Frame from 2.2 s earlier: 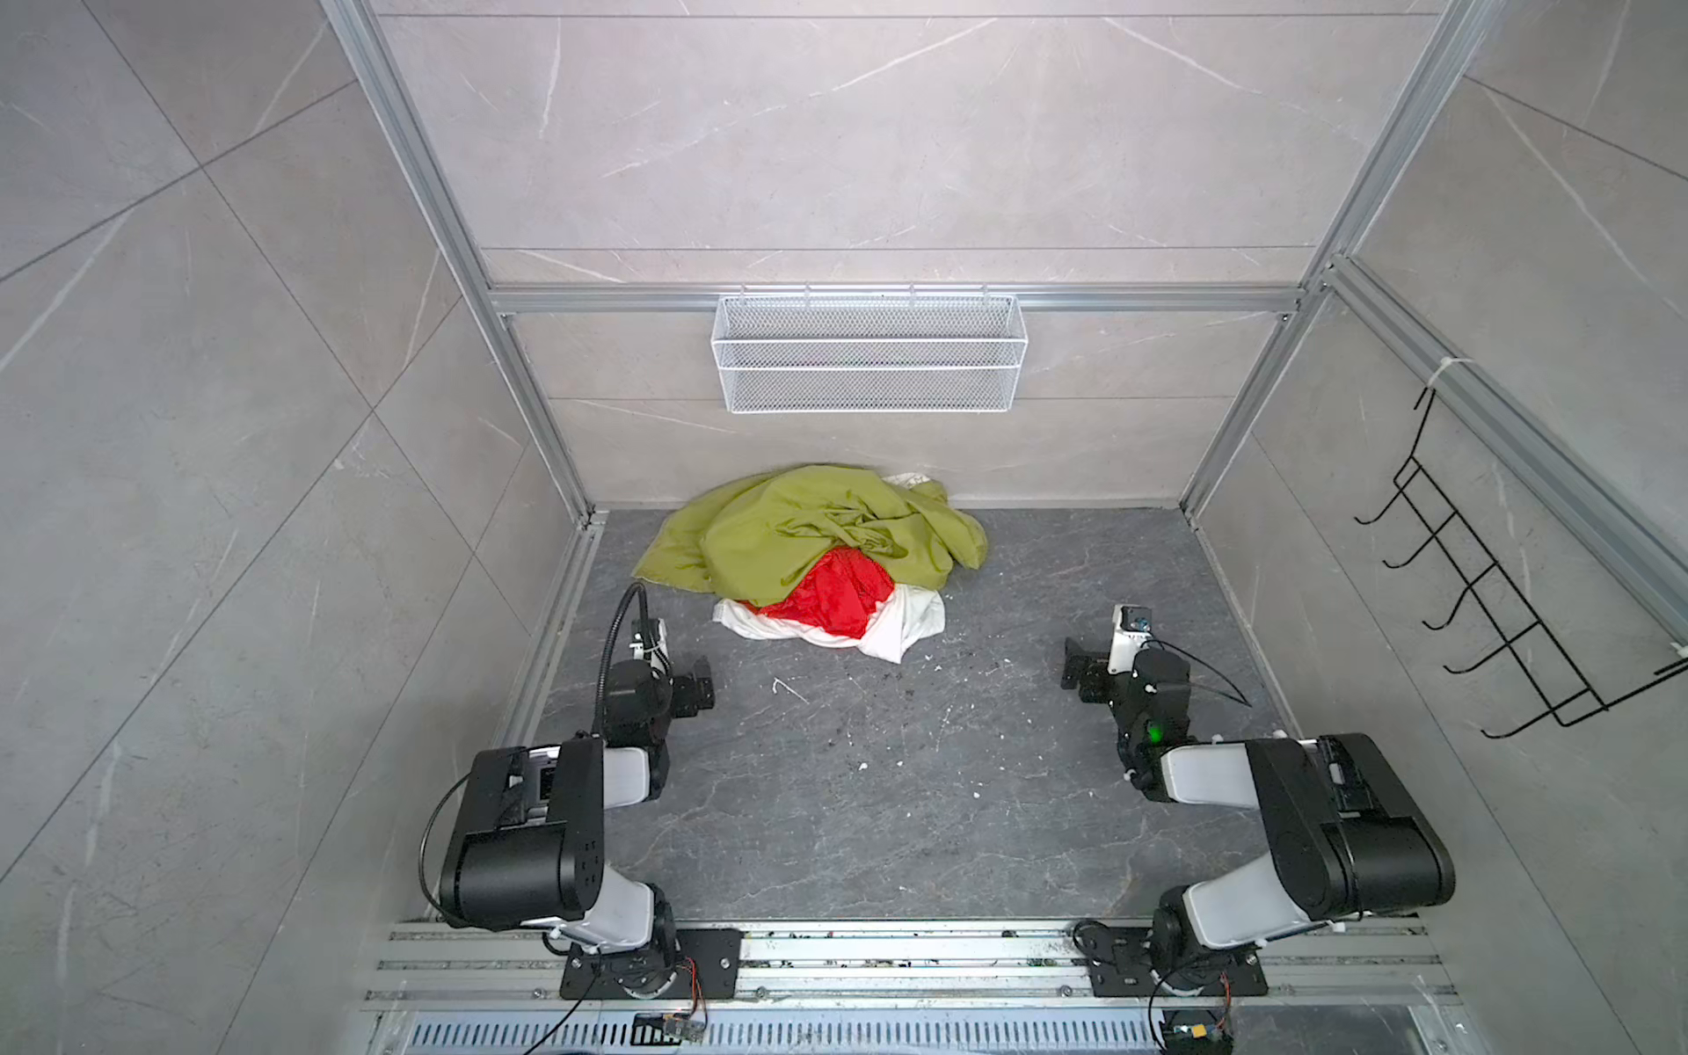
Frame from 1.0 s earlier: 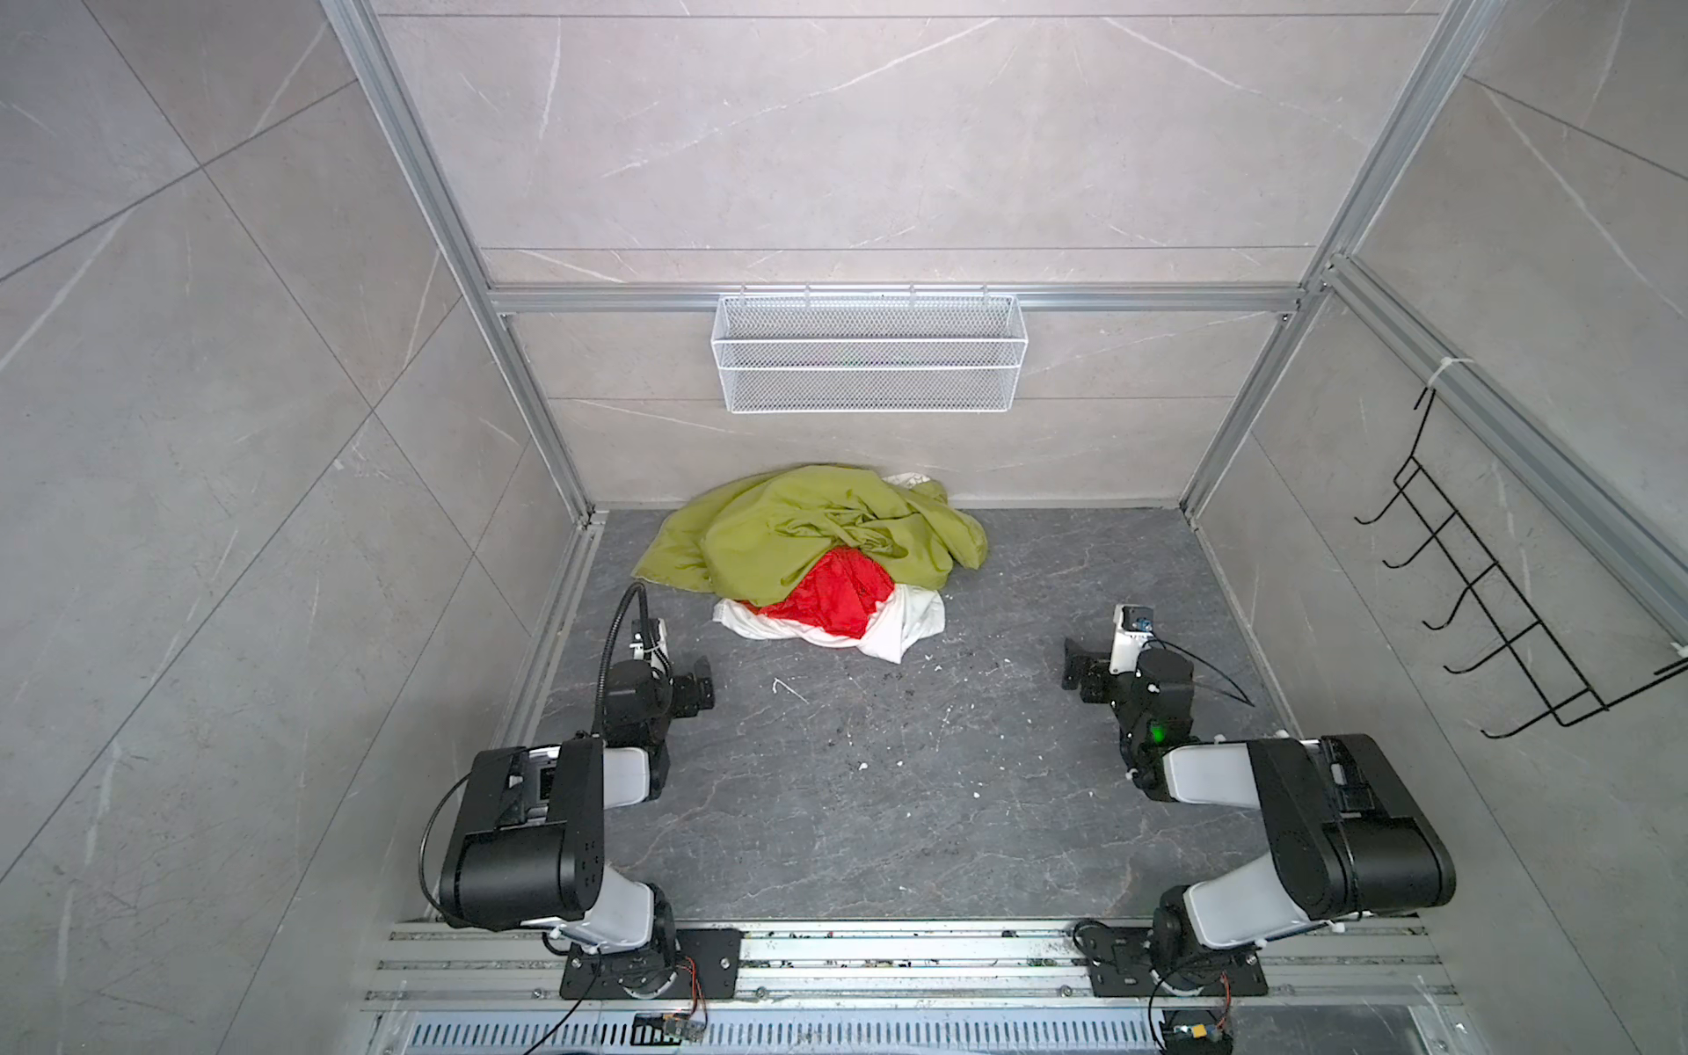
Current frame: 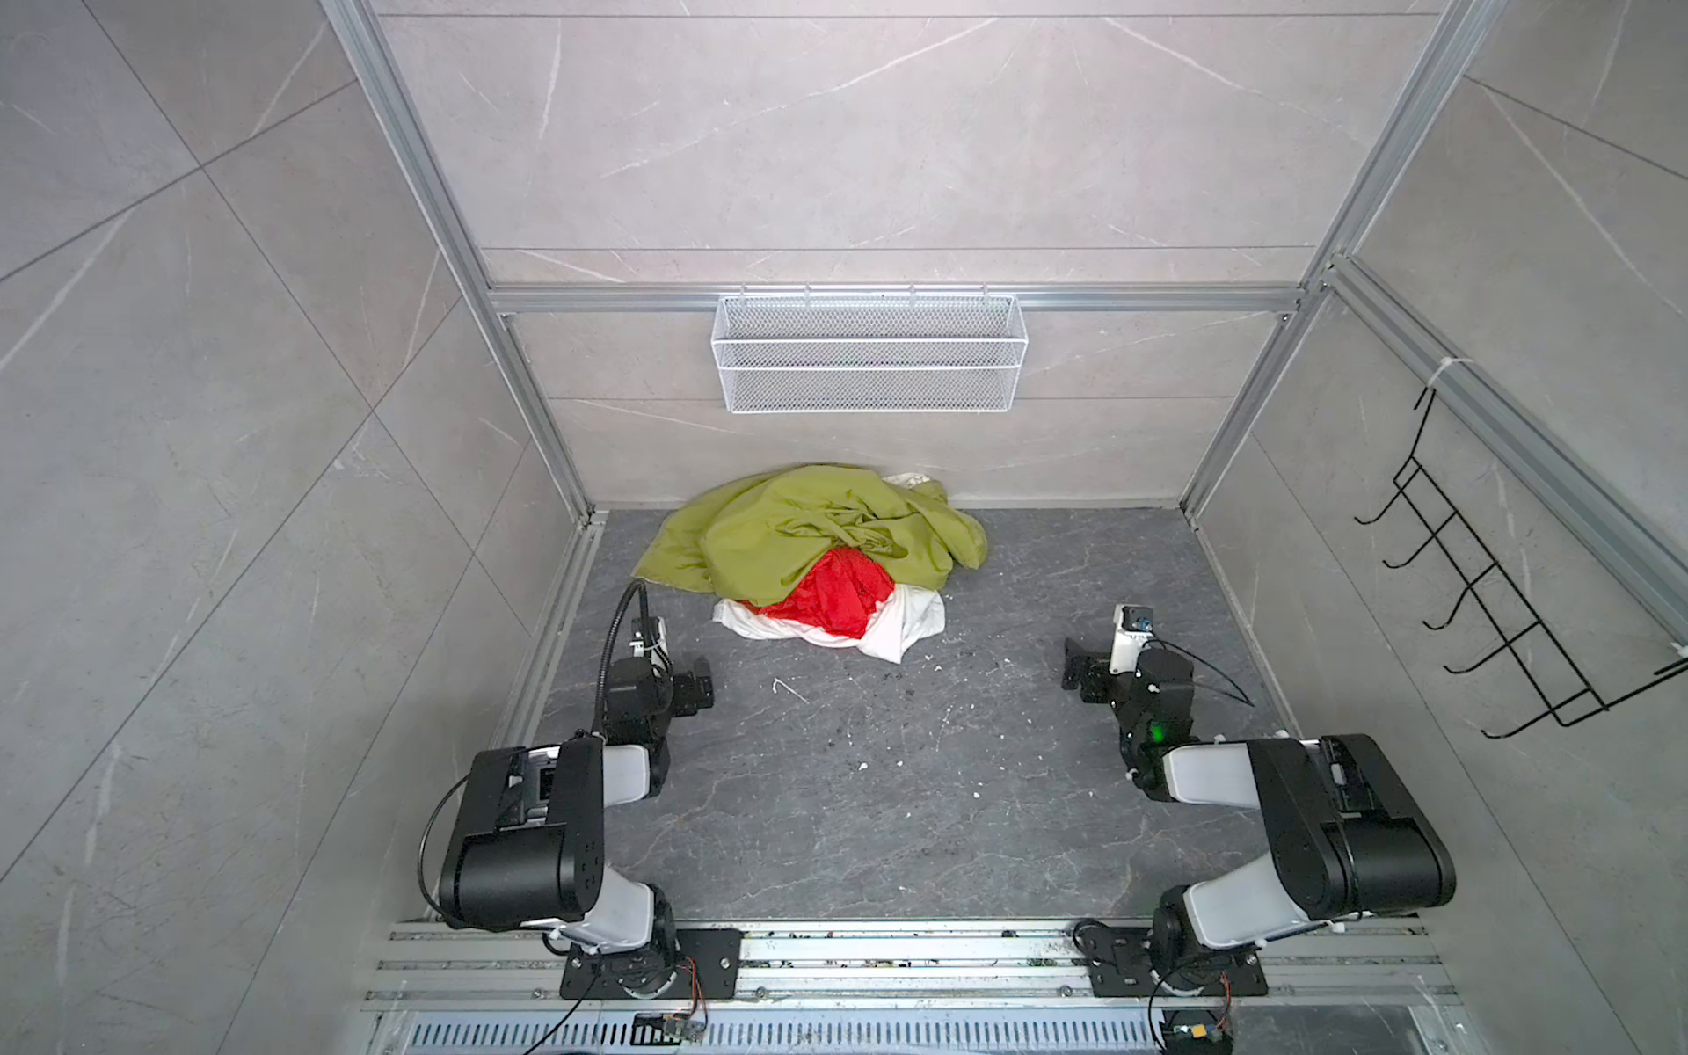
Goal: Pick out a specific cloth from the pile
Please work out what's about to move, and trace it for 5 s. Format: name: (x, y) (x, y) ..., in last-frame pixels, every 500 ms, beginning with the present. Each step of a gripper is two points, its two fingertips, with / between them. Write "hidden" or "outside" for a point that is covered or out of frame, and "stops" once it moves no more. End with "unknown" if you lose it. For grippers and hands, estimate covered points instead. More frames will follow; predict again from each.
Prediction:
robot's left gripper: (641, 666)/(703, 661) (636, 668)/(699, 661) (618, 639)/(684, 627) (636, 610)/(702, 592) (735, 610)/(796, 605) (794, 590)/(854, 586) (811, 595)/(866, 589) (816, 600)/(860, 593) (822, 603)/(860, 597) (833, 605)/(855, 602) (839, 601)/(843, 601)
robot's right gripper: (1068, 642)/(1129, 644) (1068, 641)/(1130, 643) (1075, 634)/(1140, 638) (1054, 597)/(1119, 613) (1011, 611)/(1076, 617) (974, 625)/(1036, 619) (968, 627)/(1029, 619) (961, 631)/(1021, 621) (950, 627)/(1010, 618) stops

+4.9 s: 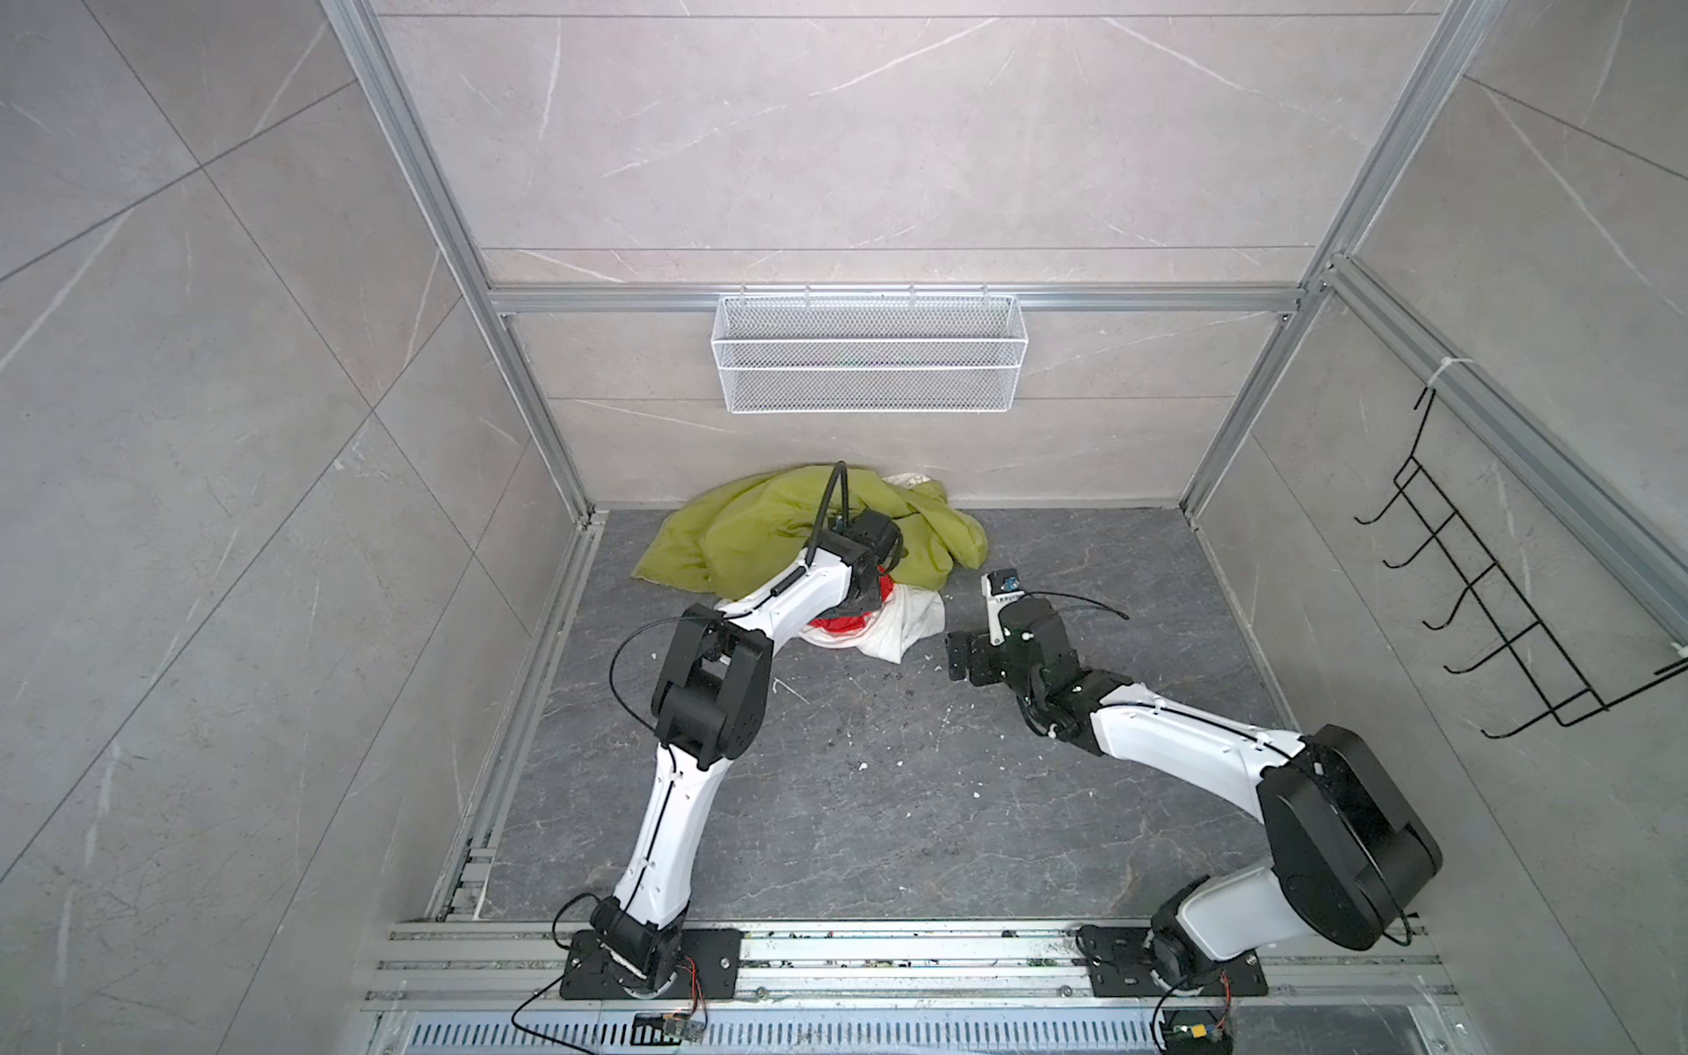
robot's left gripper: (839, 602)/(843, 602) (837, 583)/(840, 583) (834, 570)/(837, 570) (835, 557)/(839, 557) (835, 544)/(839, 544) (837, 541)/(841, 540) (837, 533)/(841, 533) (835, 523)/(838, 522) (832, 520)/(835, 520) stops
robot's right gripper: (946, 636)/(1006, 626) (943, 634)/(1004, 623) (940, 635)/(1001, 623) (936, 637)/(996, 623) (933, 635)/(994, 621) (929, 635)/(989, 620) (922, 635)/(982, 618) stops

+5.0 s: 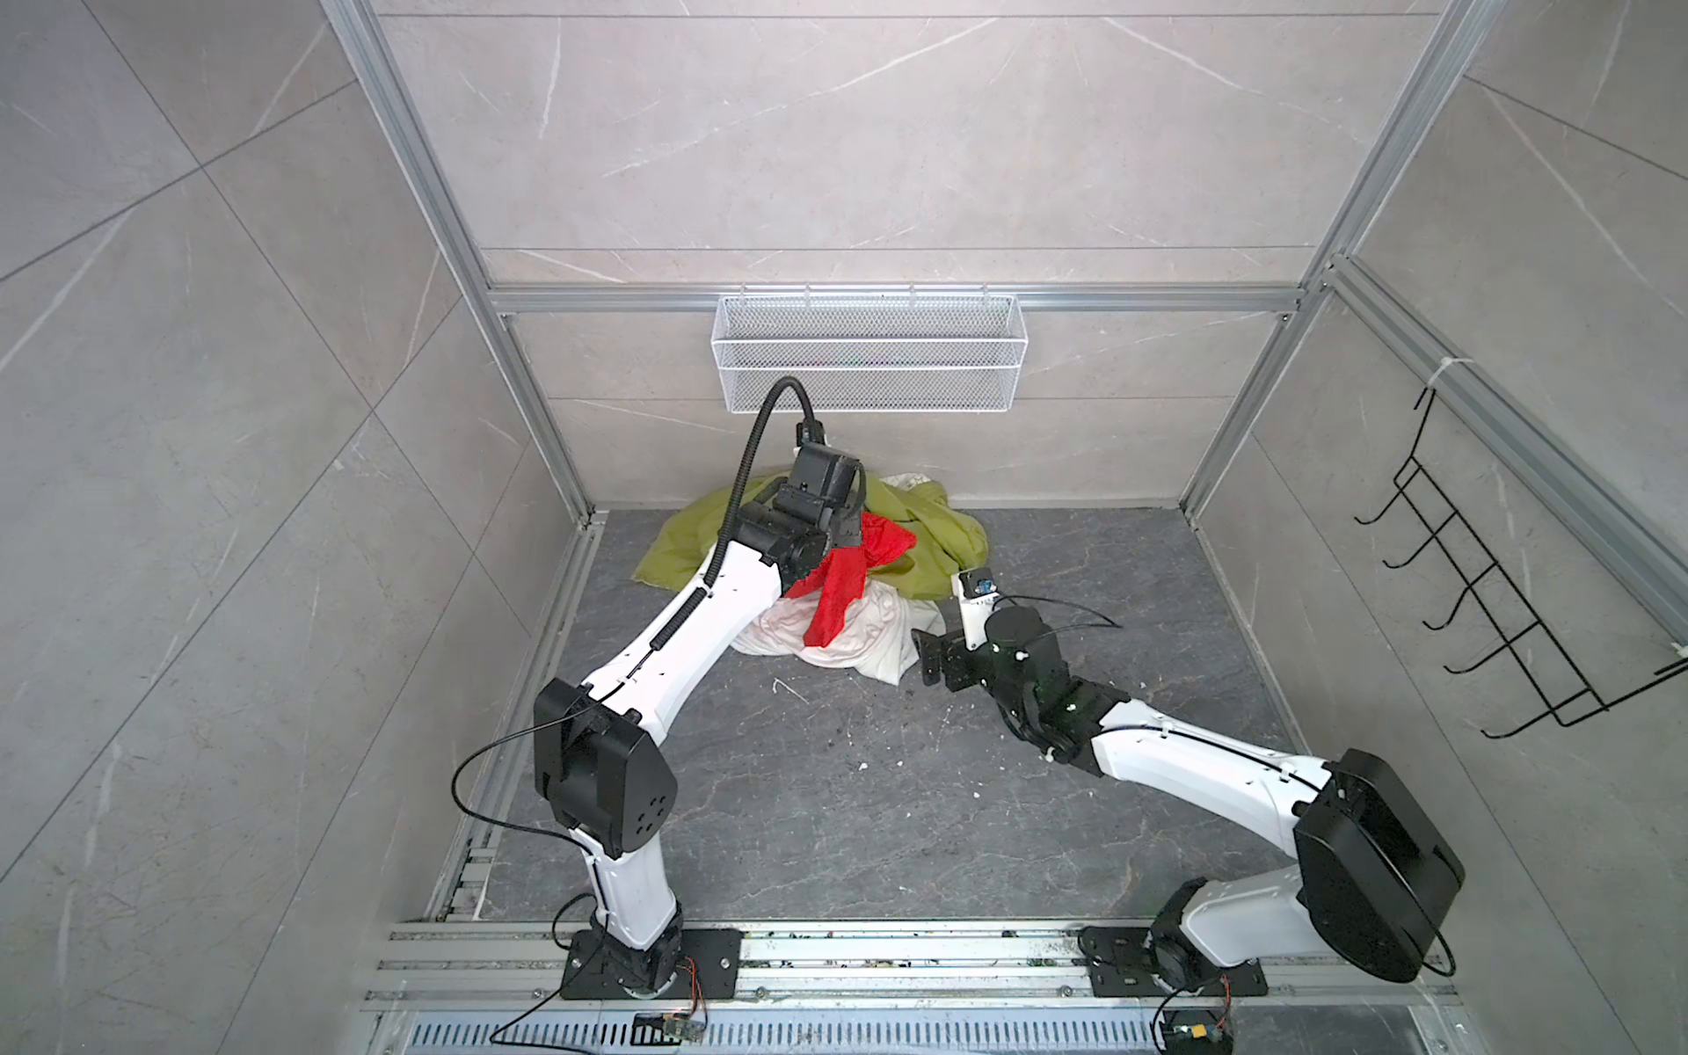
robot's left gripper: (827, 510)/(830, 510) (820, 502)/(824, 502) (816, 490)/(820, 490) (810, 486)/(814, 486) (813, 487)/(817, 487) (814, 485)/(818, 484) (823, 481)/(827, 481) (828, 477)/(832, 477) stops
robot's right gripper: (914, 633)/(974, 613) (898, 622)/(955, 598) (876, 624)/(929, 593) (852, 617)/(901, 575) (849, 589)/(902, 549) (838, 589)/(885, 548) (819, 596)/(871, 553) (814, 582)/(868, 544) (809, 573)/(854, 543) (812, 557)/(836, 543) (822, 550)/(826, 548)

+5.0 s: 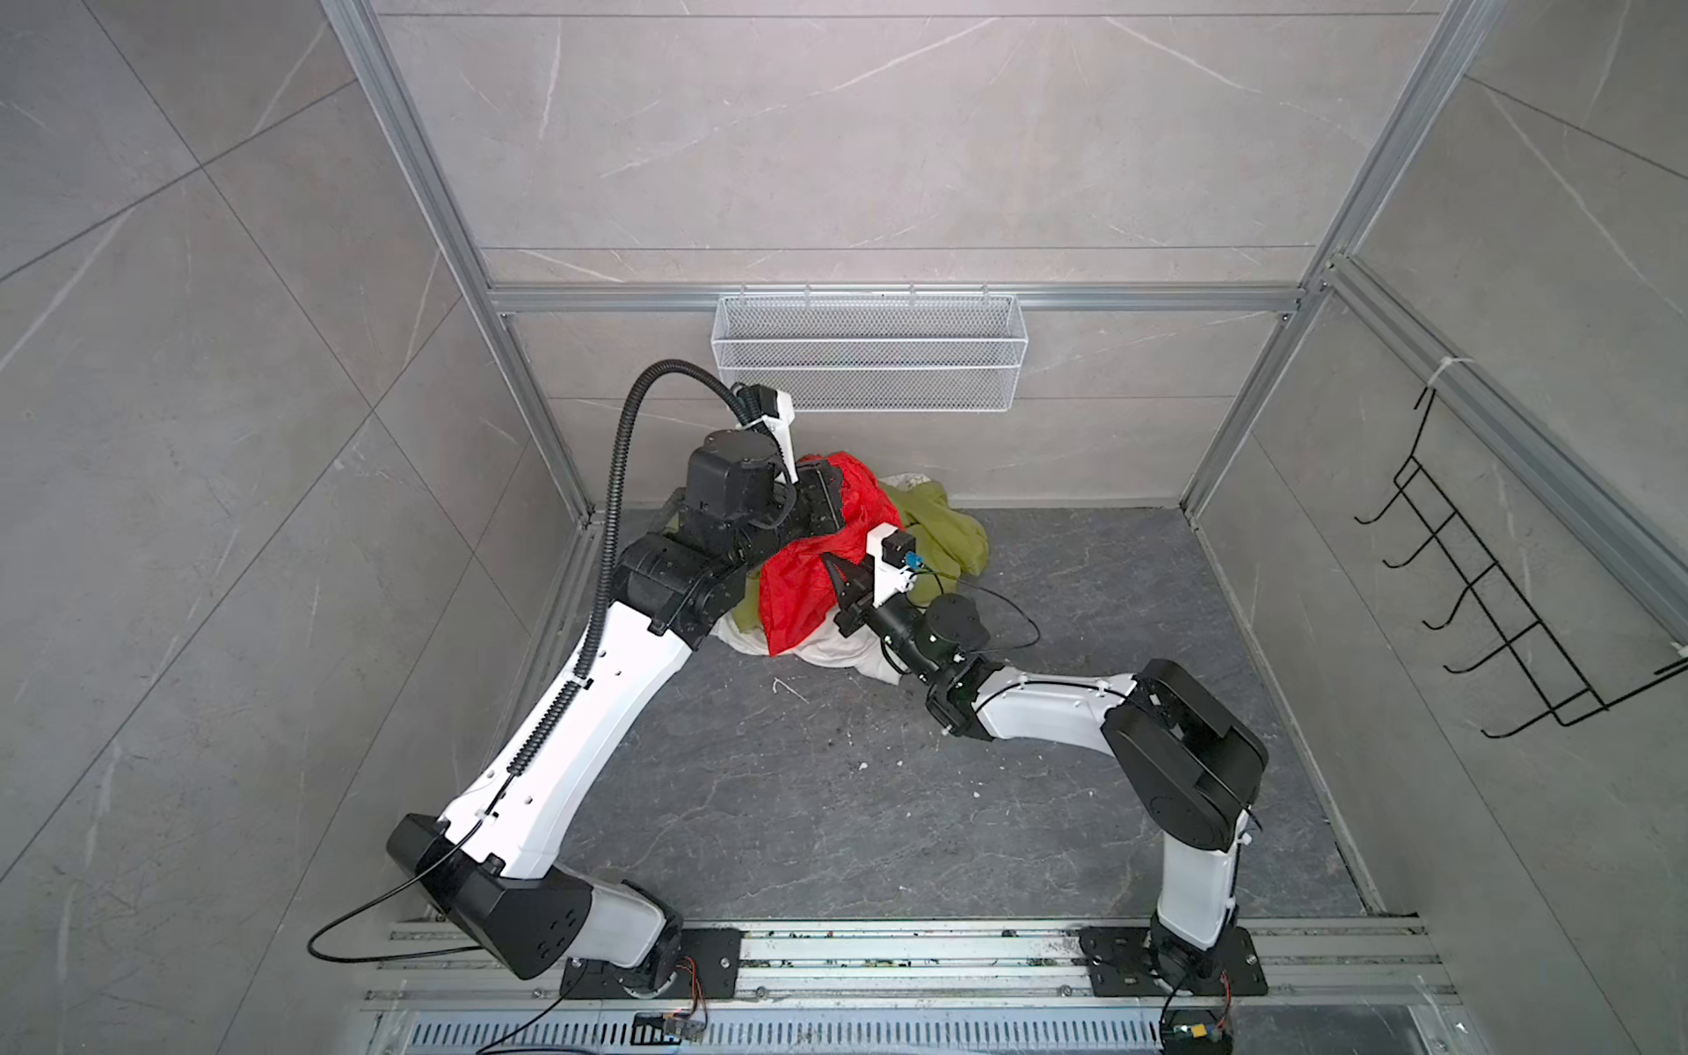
red cloth: (826, 546) (826, 538) (831, 522) (840, 509) (860, 533) (883, 570) (896, 635) (891, 702) (883, 741) (881, 762) (881, 775)
robot's left gripper: (838, 476)/(841, 475) (836, 466)/(840, 465) (829, 458)/(833, 457) (826, 436)/(830, 435) (830, 427)/(834, 426) (855, 464)/(859, 464) (870, 532)/(874, 533) (867, 598)/(871, 599) (860, 641)/(864, 642) (863, 678)/(867, 679) (865, 696)/(869, 697)
robot's right gripper: (822, 550)/(826, 548) (827, 531)/(831, 529) (836, 515)/(841, 512) (848, 495)/(853, 492) (864, 486)/(869, 482) (892, 519)/(896, 515) (906, 598)/(910, 591) (898, 687)/(902, 680) (891, 720)/(894, 714) (887, 738)/(890, 733) (893, 750)/(896, 745)

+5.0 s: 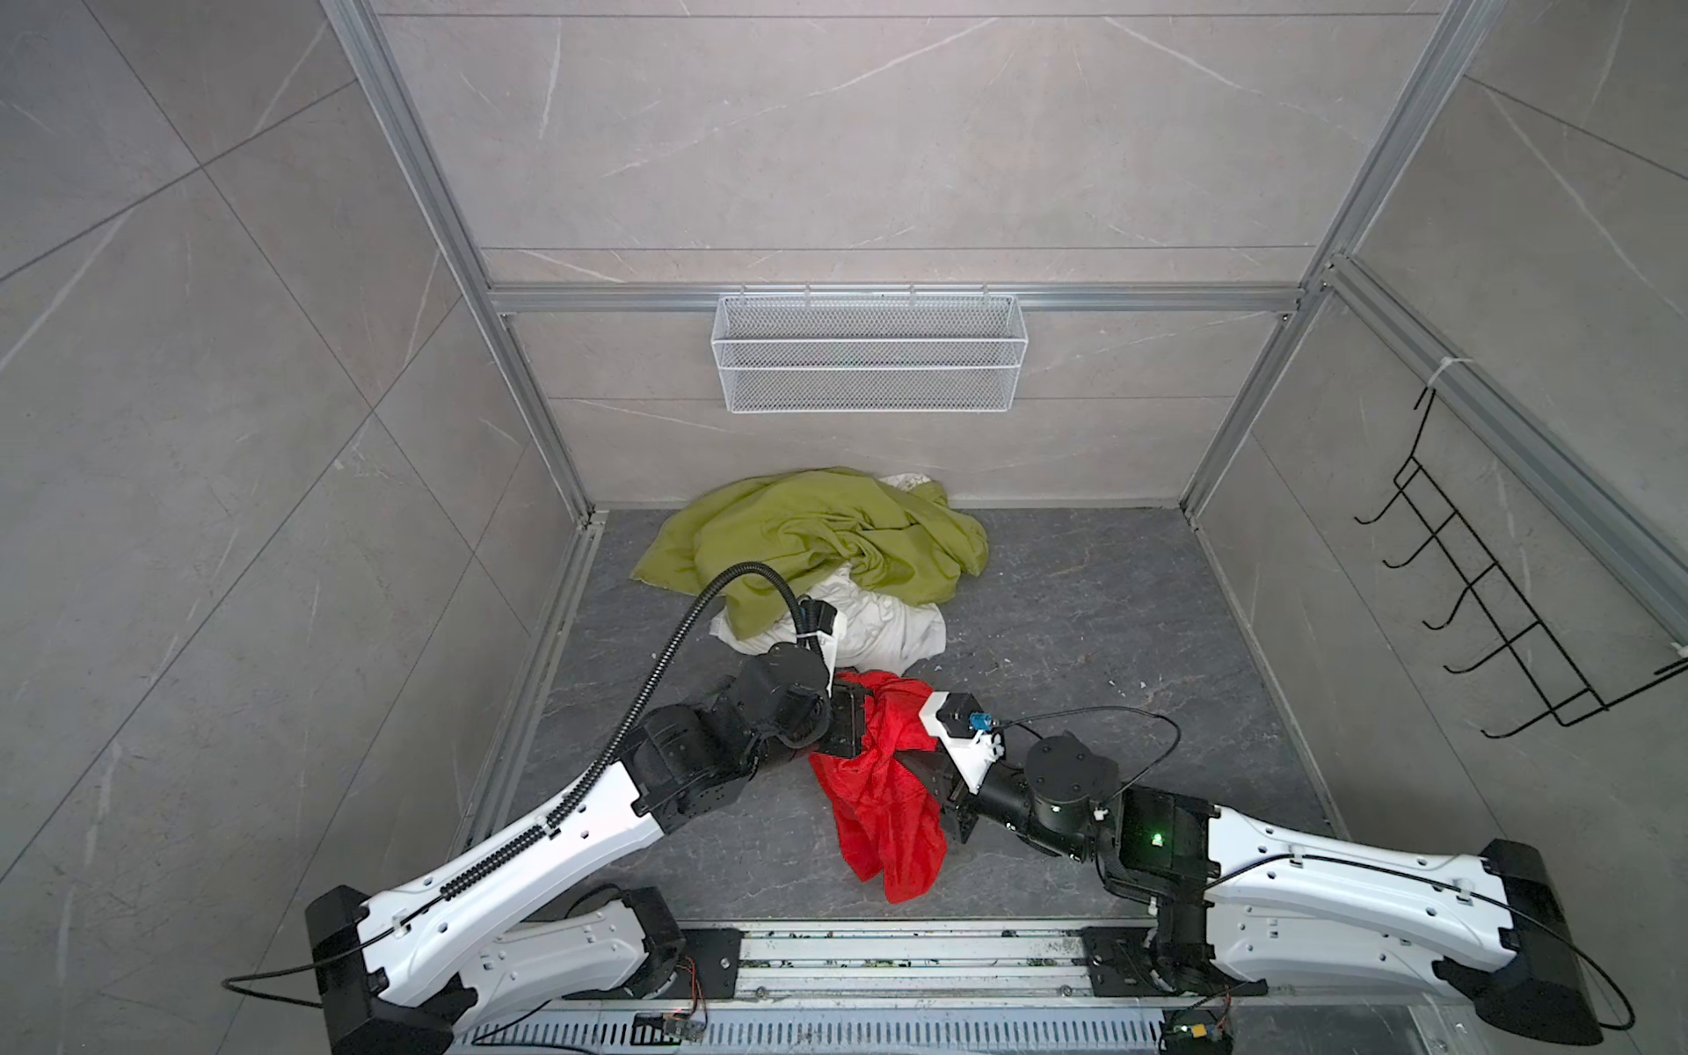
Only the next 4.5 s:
robot's left gripper: (865, 696)/(869, 697) (853, 715)/(857, 715) (820, 736)/(823, 736) (802, 761)/(806, 760) (794, 788)/(798, 788) (793, 800)/(797, 800) (789, 810)/(799, 809) (758, 808)/(801, 807) (742, 749)/(795, 754) (672, 692)/(726, 690)
robot's right gripper: (893, 750)/(896, 745) (903, 757)/(907, 752) (907, 751)/(910, 747) (905, 756)/(908, 752) (895, 776)/(898, 772) (897, 784)/(900, 780) (898, 791)/(909, 777) (900, 792)/(925, 761) (906, 743)/(940, 704) (1002, 652)/(1063, 636)

